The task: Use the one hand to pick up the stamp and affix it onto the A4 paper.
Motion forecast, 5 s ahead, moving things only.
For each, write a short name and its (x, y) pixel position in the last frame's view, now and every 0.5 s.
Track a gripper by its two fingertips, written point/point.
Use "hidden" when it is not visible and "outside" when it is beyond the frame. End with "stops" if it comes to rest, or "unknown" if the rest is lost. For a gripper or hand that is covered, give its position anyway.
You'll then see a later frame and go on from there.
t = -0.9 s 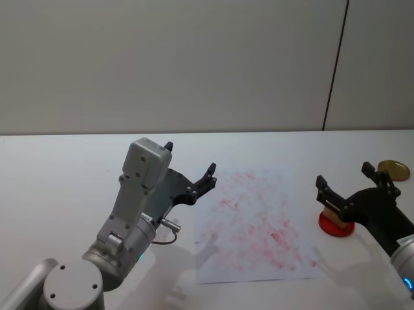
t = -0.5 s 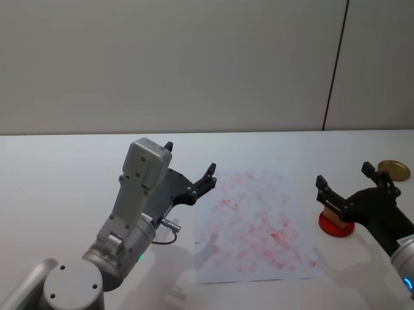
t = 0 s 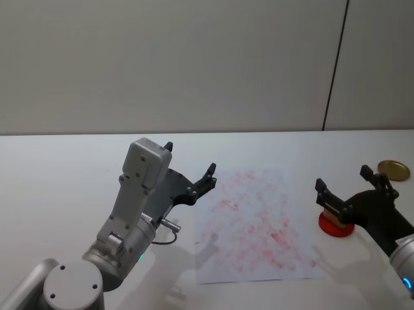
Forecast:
wooden block stamp: (337, 214) (337, 214) (337, 214) (337, 214) (338, 214) (339, 210) (323, 210) (300, 219) (288, 236) (287, 237) (293, 224)
robot's right gripper: (317, 185)/(358, 171) (314, 204)/(352, 191) (313, 213)/(348, 200) (313, 219)/(345, 205) (324, 217)/(340, 209) (334, 212)/(342, 208) (318, 206)/(326, 202) (292, 220)/(299, 216) (283, 240)/(290, 235) (283, 243)/(290, 238) (288, 225)/(295, 220)

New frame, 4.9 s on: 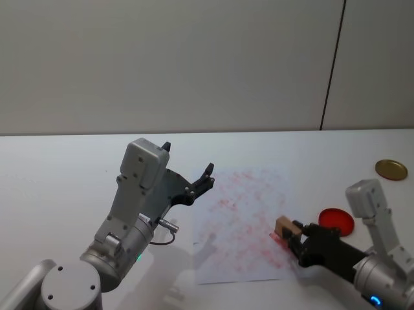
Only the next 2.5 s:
wooden block stamp: (289, 231) (310, 196) (324, 204) (337, 212) (343, 214) (345, 213)
robot's right gripper: (286, 232)/(293, 227) (308, 199)/(316, 195) (328, 203)/(336, 199) (333, 214)/(340, 210) (336, 216)/(344, 213) (331, 219)/(347, 212)

